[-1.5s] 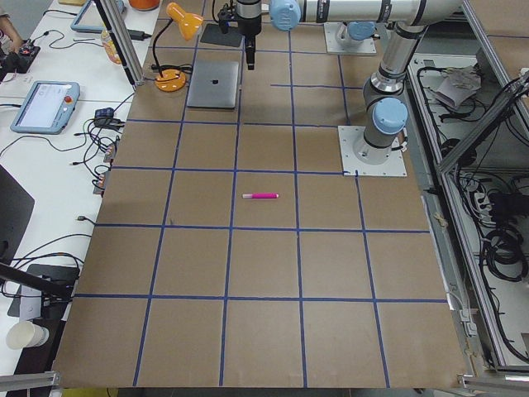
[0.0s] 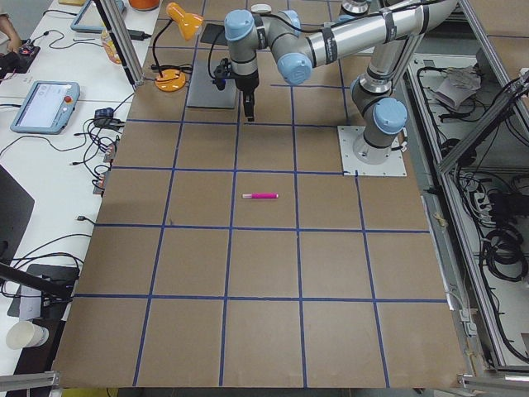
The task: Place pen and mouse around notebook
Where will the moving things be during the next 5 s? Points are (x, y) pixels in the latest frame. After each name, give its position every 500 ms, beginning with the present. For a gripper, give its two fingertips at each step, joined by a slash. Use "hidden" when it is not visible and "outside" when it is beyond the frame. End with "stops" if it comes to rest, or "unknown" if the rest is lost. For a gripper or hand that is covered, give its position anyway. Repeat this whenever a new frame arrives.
pink pen: (260, 196) (260, 196) (260, 196) (260, 195) (260, 192) (260, 190) (258, 172) (255, 143) (252, 115) (254, 100) (256, 86)
white computer mouse: (261, 8) (261, 8) (261, 8) (261, 8) (261, 8) (261, 8) (261, 8) (261, 7) (261, 7) (248, 8) (234, 10)
right gripper: (251, 121)/(249, 115) (254, 154)/(253, 147) (256, 187)/(256, 178) (258, 201)/(258, 192) (259, 201)/(259, 192) (260, 202)/(260, 193) (261, 185)/(259, 176) (261, 156)/(256, 148) (262, 127)/(254, 120) (265, 110)/(255, 104) (269, 93)/(256, 89)
left gripper: outside outside outside outside outside (261, 12)/(261, 5) (261, 11)/(261, 5) (262, 11)/(262, 4) (262, 10)/(262, 3) (248, 13)/(248, 6) (232, 16)/(233, 8)

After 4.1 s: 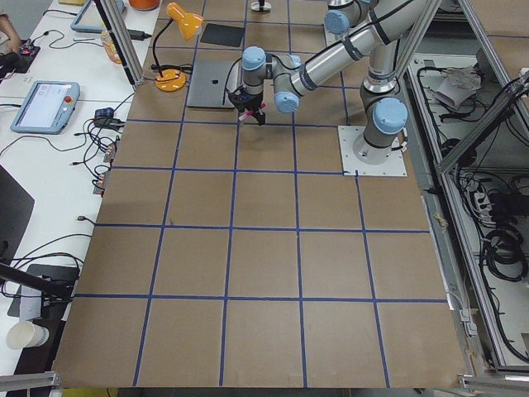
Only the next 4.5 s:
pink pen: (251, 112) (254, 98) (257, 84) (259, 81) (261, 86) stops
white computer mouse: (261, 7) (247, 9) (232, 11) (224, 17) (221, 27) (220, 31) stops
right gripper: (262, 124)/(254, 117) (266, 108)/(255, 102) (269, 91)/(256, 88) (270, 85)/(255, 82) (267, 85)/(253, 82) (266, 82)/(255, 79) (265, 77)/(258, 72) (264, 72)/(261, 66) (264, 69)/(263, 63) (271, 68)/(270, 62)
left gripper: (262, 10)/(262, 3) (246, 13)/(247, 6) (231, 16)/(231, 9) (222, 22)/(223, 15) (218, 31)/(219, 24) outside outside outside outside outside

